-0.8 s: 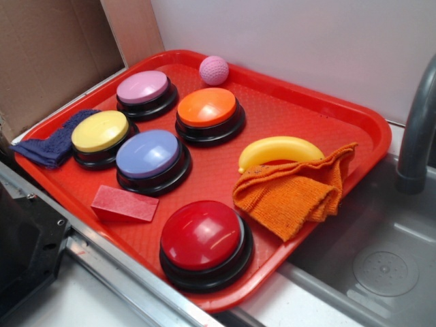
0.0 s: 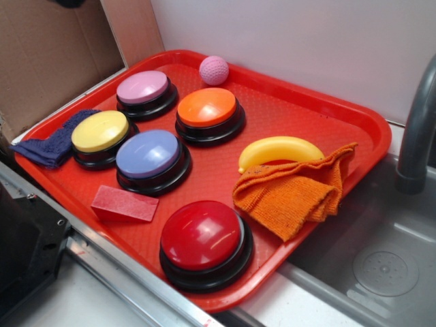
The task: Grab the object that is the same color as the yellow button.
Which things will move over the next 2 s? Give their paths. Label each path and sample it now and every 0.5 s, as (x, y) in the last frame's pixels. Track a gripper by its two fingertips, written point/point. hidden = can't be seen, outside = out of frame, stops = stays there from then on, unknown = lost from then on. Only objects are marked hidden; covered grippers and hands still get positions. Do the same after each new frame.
robot's right gripper: outside (177, 43)/(202, 69) (246, 97)/(262, 127) (261, 128)/(276, 163) (272, 139)/(286, 170)

